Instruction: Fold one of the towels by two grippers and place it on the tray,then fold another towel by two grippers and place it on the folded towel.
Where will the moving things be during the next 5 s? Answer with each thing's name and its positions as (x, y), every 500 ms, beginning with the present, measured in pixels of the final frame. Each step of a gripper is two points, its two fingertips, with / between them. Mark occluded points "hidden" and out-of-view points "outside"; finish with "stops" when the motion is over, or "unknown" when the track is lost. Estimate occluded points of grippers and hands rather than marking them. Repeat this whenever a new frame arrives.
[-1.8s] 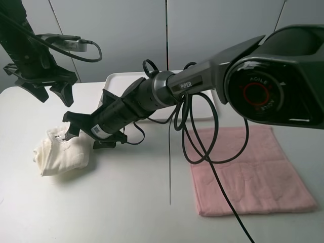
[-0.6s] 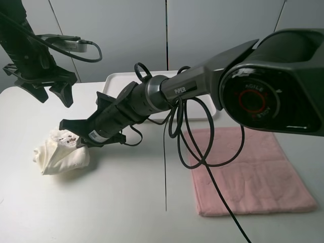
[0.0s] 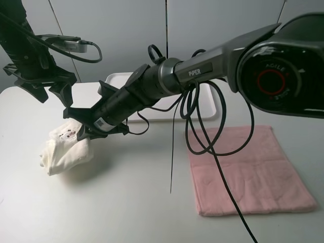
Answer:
cream towel: (67, 148) (97, 125) (118, 110) (138, 94) (150, 84) (154, 89) (158, 91) (158, 91) (158, 91) hidden hidden
left gripper: (43, 103)/(68, 107) (44, 104)/(69, 108) (44, 104)/(69, 108) (44, 104)/(69, 108) (44, 104)/(68, 109) (42, 106)/(67, 111) (41, 107)/(66, 112) (52, 106)/(75, 114) (83, 116)/(102, 128) (117, 140)/(132, 152) (151, 165)/(161, 176)
right gripper: (77, 139)/(79, 140) (104, 117)/(106, 118) (125, 103)/(127, 104) (145, 89)/(147, 90) (158, 79)/(159, 80) (158, 77)/(169, 83) (162, 74)/(188, 80) (187, 81)/(217, 74) (223, 112)/(250, 103) (264, 154)/(281, 153) (305, 196)/(312, 203)

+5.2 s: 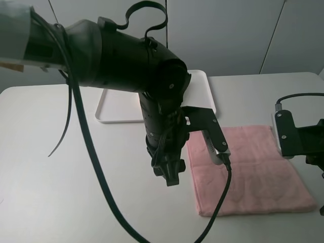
left gripper: (165, 175)/(173, 185) (193, 209)/(197, 224) (201, 230)/(204, 242) (206, 237)/(209, 242) (208, 237)/(211, 242) (209, 237)/(212, 242) (209, 237)/(212, 242) (209, 237)/(212, 242) (209, 237)/(212, 242) stops
right gripper: (321, 213)/(323, 223) (320, 221)/(323, 228) (315, 216)/(323, 224) (313, 213)/(323, 222) (312, 212)/(323, 222) (310, 214)/(321, 230) (307, 214)/(319, 239) (302, 210)/(319, 240) (298, 208)/(311, 236) (296, 208)/(304, 224) (293, 207)/(297, 212)

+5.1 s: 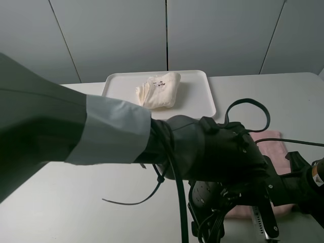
pink towel: (246, 174) (246, 174) (246, 174) (245, 173) (244, 169) (243, 163) (243, 159) (242, 156) (242, 152) (242, 148) (245, 145)
left gripper: (208, 234)/(211, 242) (211, 234)/(214, 242) (209, 230)/(212, 237) (206, 219)/(208, 223) (204, 206)/(206, 209) (205, 190)/(207, 192) (204, 177)/(207, 179) (200, 167)/(202, 169) (198, 162)/(201, 164) (199, 154)/(201, 155) (202, 147)/(204, 148)
right gripper: (293, 207)/(296, 210) (293, 207)/(296, 209) (293, 206)/(296, 209) (292, 205)/(295, 208) (290, 191)/(292, 195) (291, 169)/(293, 173) (292, 164)/(293, 167) (287, 164)/(288, 168) (287, 158)/(288, 160) (288, 149)/(289, 151) (279, 144)/(281, 146)

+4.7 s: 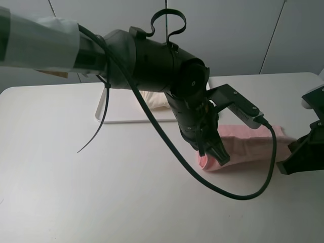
pink towel: (243, 146) (246, 144) (248, 138) (250, 139) stops
left gripper: (199, 149)/(202, 151) (203, 145)/(206, 146) (202, 135)/(205, 136) (197, 131)/(205, 135) (188, 125)/(204, 132) (174, 117)/(199, 125) (172, 114)/(203, 122) (178, 127)/(210, 131) (176, 136)/(207, 140) (176, 141)/(207, 145) (177, 141)/(207, 145)
right gripper: (288, 145)/(289, 147) (273, 143)/(274, 145) (261, 133)/(263, 136) (257, 120)/(263, 129) (264, 115)/(280, 124) (278, 116)/(307, 119) (291, 119)/(323, 119) (291, 118)/(323, 119) (290, 122)/(323, 123) (287, 131)/(323, 132) (282, 135)/(320, 138)

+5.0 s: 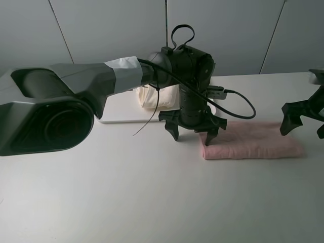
pink towel: (250, 140) (250, 140) (250, 140) (250, 140) (249, 140) (244, 138) (238, 135) (232, 135) (227, 136) (221, 137) (218, 136)
left gripper: (177, 141)/(207, 145) (177, 140)/(207, 146) (177, 140)/(207, 146) (177, 141)/(207, 147) (177, 141)/(207, 147) (176, 140)/(205, 146) (174, 139)/(204, 145) (172, 138)/(202, 144) stops
right gripper: (282, 135)/(320, 138) (277, 140)/(312, 143) (275, 141)/(309, 144) (278, 142)/(297, 141) (279, 143)/(285, 141) (268, 133)/(272, 132) (255, 119)/(258, 121) (245, 118)/(246, 120) (236, 120)/(237, 123) (227, 124)/(228, 127) (216, 125)/(217, 127)

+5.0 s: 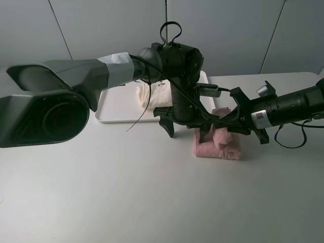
pink towel: (218, 136) (217, 136) (216, 135) (215, 137) (215, 137) (215, 137) (215, 137) (215, 137) (214, 137) (213, 136) (208, 118)
left gripper: (172, 138)/(201, 143) (172, 137)/(201, 139) (166, 119)/(195, 121) (161, 93)/(190, 93) (164, 89)/(191, 90) (164, 85)/(191, 87) (164, 84)/(191, 86) (165, 83)/(191, 85) (166, 83)/(192, 85) (165, 82)/(192, 84) (135, 63)/(162, 70)
right gripper: (215, 125)/(216, 127) (215, 125)/(217, 127) (214, 121)/(216, 125) (197, 109)/(209, 125) (221, 102)/(233, 124) (232, 117)/(249, 136) (230, 126)/(250, 143) (227, 130)/(242, 142) (225, 133)/(232, 140) (222, 135)/(223, 138) (215, 110)/(216, 113)

